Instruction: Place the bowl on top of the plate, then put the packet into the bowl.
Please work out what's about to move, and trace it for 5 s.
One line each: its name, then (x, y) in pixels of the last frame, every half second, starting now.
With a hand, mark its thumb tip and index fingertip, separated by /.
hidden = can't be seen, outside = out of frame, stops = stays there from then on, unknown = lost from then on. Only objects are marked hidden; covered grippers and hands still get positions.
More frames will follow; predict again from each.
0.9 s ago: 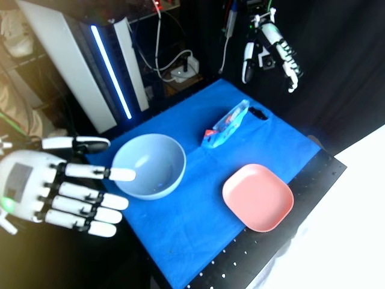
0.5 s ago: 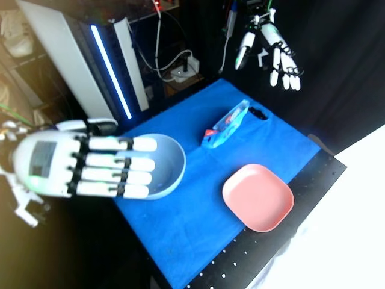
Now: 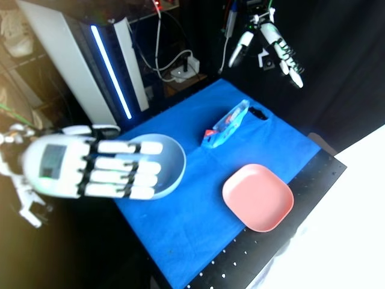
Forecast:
light blue bowl: (149, 167) (149, 167) (153, 167) (164, 165) (159, 167) (184, 175) (223, 173) (254, 170) (267, 175) (267, 184) (269, 187)
left robot hand: (120, 131)/(162, 148) (125, 139)/(176, 145) (126, 153)/(172, 156) (135, 154)/(172, 153) (141, 150)/(173, 151) (162, 150)/(193, 150) (198, 153)/(226, 150) (226, 157)/(249, 152) (236, 160)/(255, 157) (236, 165)/(254, 163) (236, 167)/(256, 166)
right robot hand: (231, 66)/(286, 74) (228, 67)/(285, 73) (229, 68)/(285, 74) (228, 70)/(283, 77) (228, 68)/(284, 77) (228, 71)/(282, 78) (230, 73)/(283, 78) (230, 75)/(283, 79) stops

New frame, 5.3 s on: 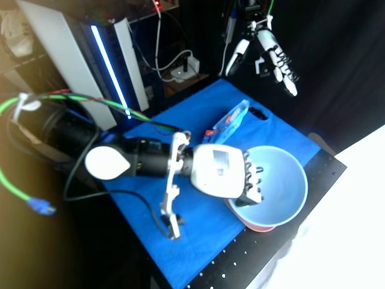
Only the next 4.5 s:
light blue bowl: (268, 186) (259, 190) stops
blue packet: (226, 125) (226, 125) (226, 125) (226, 125) (237, 121) (262, 116) (274, 136) (268, 167) (263, 172) (258, 177)
left robot hand: (235, 166)/(256, 167) (232, 153)/(276, 173) (215, 137)/(272, 156) (190, 119)/(251, 133) (172, 119)/(223, 133) (168, 127)/(215, 145) (173, 130)/(219, 148) (164, 132)/(205, 151) (135, 129)/(161, 154) (106, 127)/(117, 157)
right robot hand: (227, 75)/(280, 81) (227, 75)/(280, 82) (228, 78)/(282, 85) (222, 92)/(263, 107) (226, 107)/(239, 129) (253, 102)/(260, 123) (263, 121)/(279, 143) (257, 141)/(285, 157) (248, 115)/(286, 125) (239, 89)/(287, 92)

